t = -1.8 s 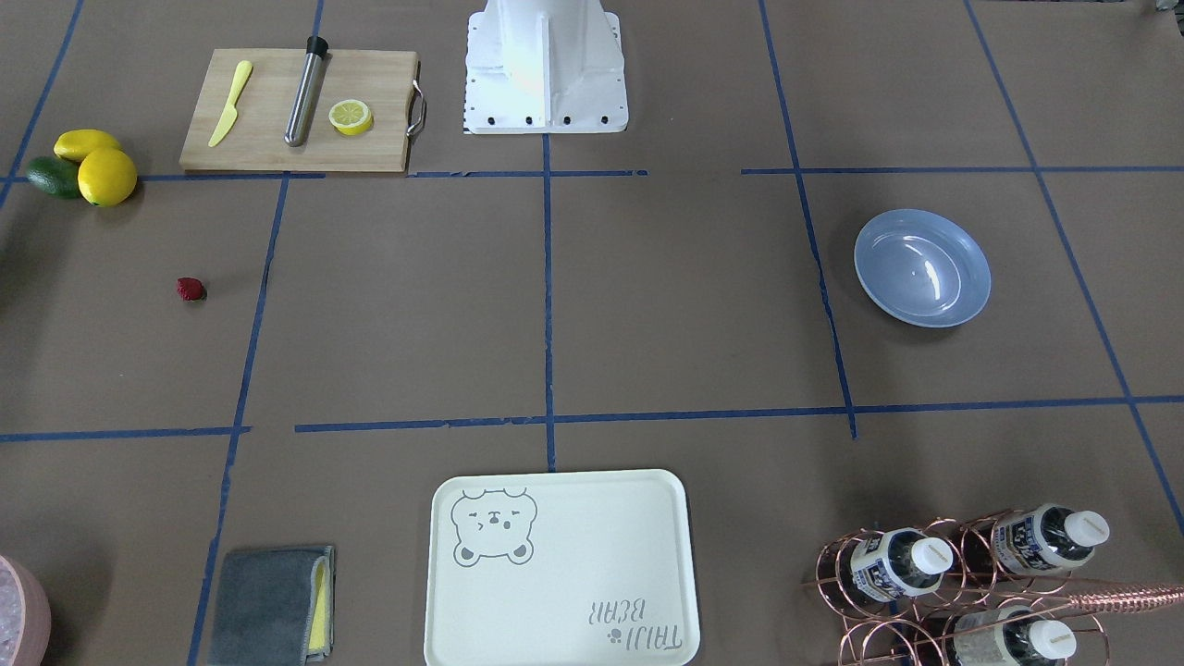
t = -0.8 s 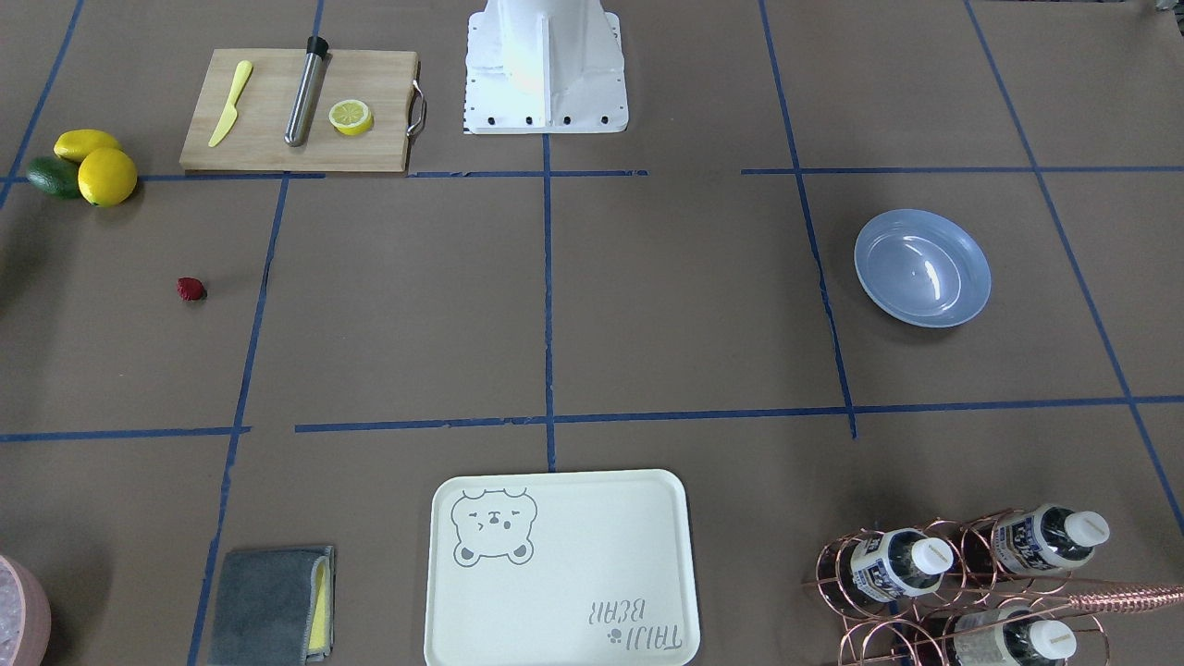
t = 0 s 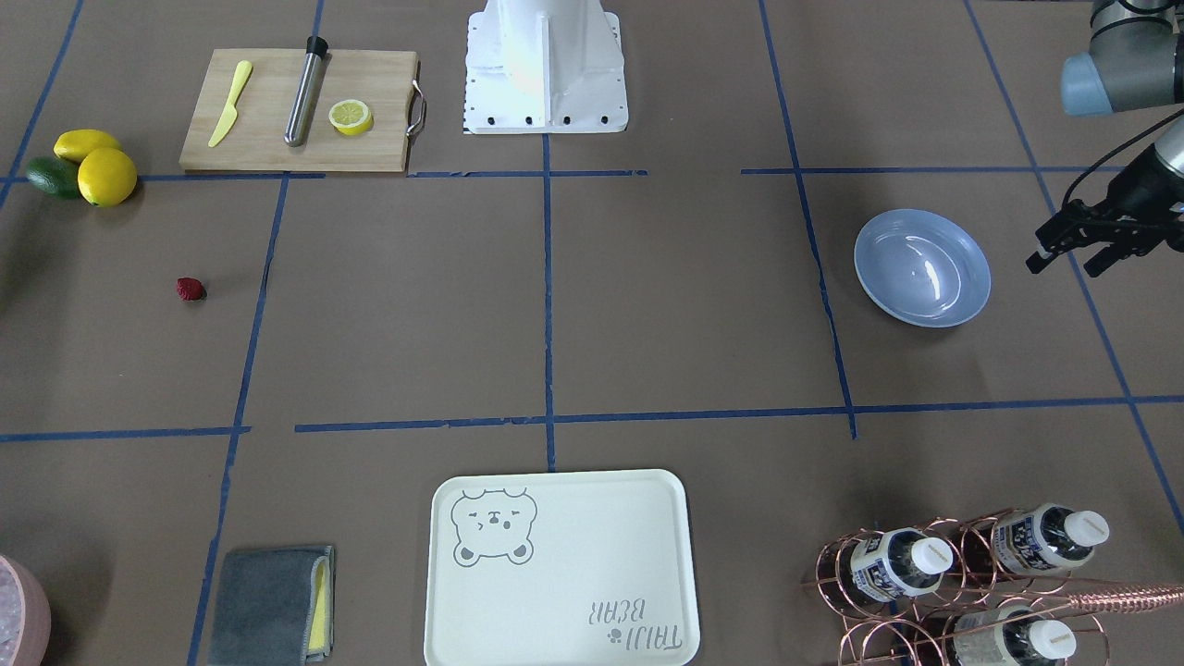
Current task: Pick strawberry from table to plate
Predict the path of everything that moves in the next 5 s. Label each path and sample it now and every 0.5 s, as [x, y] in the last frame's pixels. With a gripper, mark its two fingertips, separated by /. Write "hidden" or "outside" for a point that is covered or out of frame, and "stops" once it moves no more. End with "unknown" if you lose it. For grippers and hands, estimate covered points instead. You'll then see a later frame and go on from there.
light blue plate: [921, 268] [921, 268] [921, 268] [914, 259] [898, 240] [789, 251] [661, 268] [570, 280] [558, 283] [548, 285] [548, 285]
robot's left gripper: [1078, 274]/[1024, 270] [1037, 279]/[989, 278] [995, 276]/[955, 275] [972, 276]/[965, 275] [957, 235]/[954, 234] [922, 249]/[919, 249] [729, 269]/[726, 269] [629, 262]/[626, 262] [623, 258]/[602, 260] [684, 249]/[630, 254] [784, 263]/[719, 269]
robot's right gripper: outside outside outside outside outside outside outside outside outside outside [167, 320]/[97, 327]

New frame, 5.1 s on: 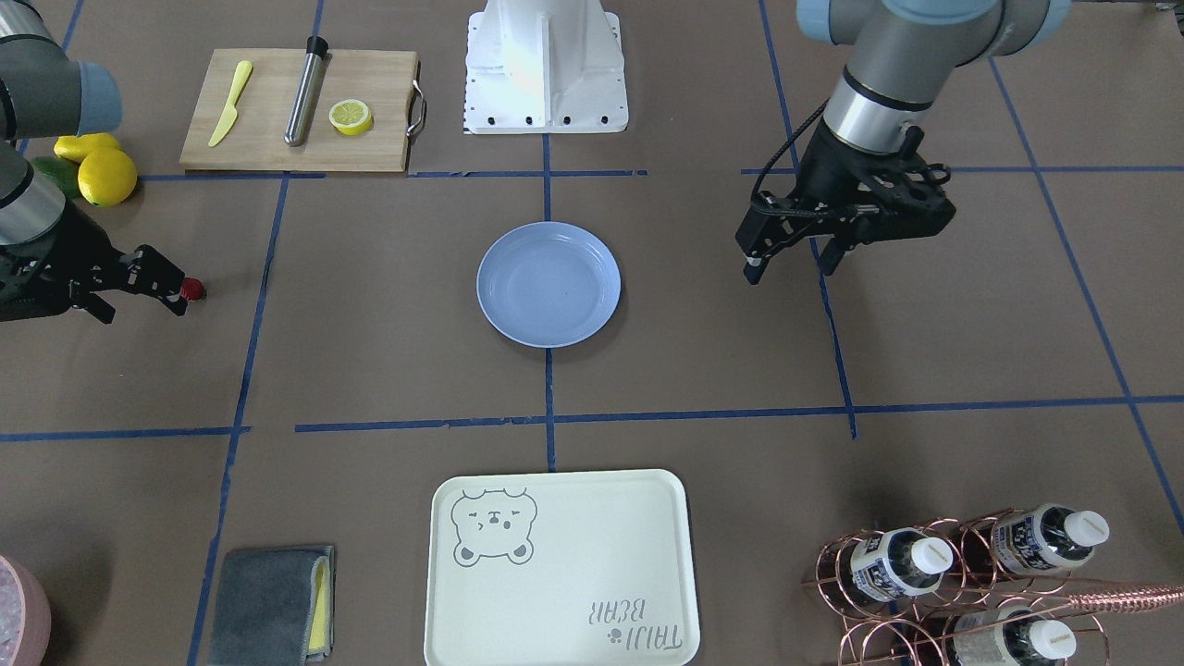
small red strawberry: [191, 289] [191, 289] [191, 289] [191, 289] [215, 287] [280, 282] [388, 268] [509, 250] hidden hidden hidden
robot's left gripper: [820, 271]/[752, 277] [868, 281]/[796, 287] [870, 282]/[798, 288] [870, 282]/[798, 288] [869, 283]/[797, 289] [886, 285]/[812, 291] [960, 295]/[881, 295] [1022, 296]/[942, 294] [1081, 294]/[1000, 288] [1129, 302]/[1044, 295] [1135, 303]/[1051, 297]
robot's right gripper: [181, 312]/[113, 319] [207, 298]/[142, 306] [217, 293]/[156, 301] [211, 296]/[170, 302] [209, 294]/[189, 298] [277, 292]/[255, 296] [426, 272]/[404, 275] [518, 261]/[498, 261] [548, 277]/[528, 277] [563, 288]/[544, 288] [564, 291]/[545, 291]

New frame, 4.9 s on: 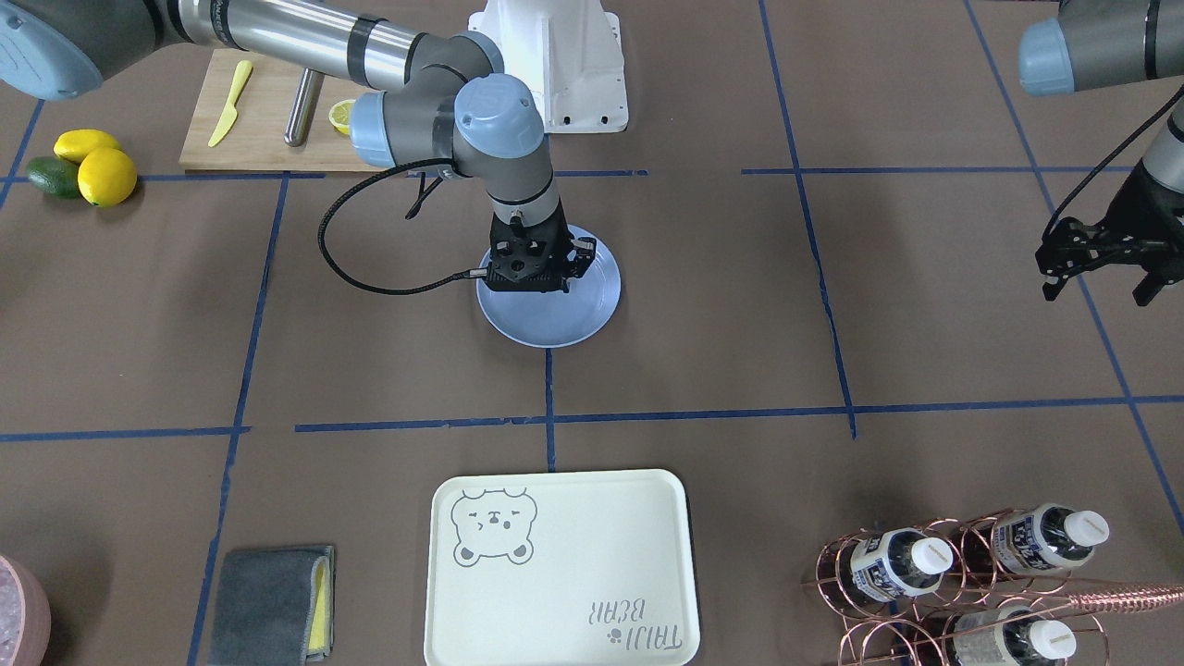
robot's left gripper: [1135, 303]/[1050, 297] [1136, 308]/[1052, 301] outside/[1099, 308] outside/[1181, 305] outside outside outside outside outside stops
robot's right gripper: [564, 291]/[545, 291] [574, 289]/[536, 289] [583, 287]/[519, 288] [468, 294]/[393, 298] [244, 306]/[160, 320] outside outside outside outside outside outside

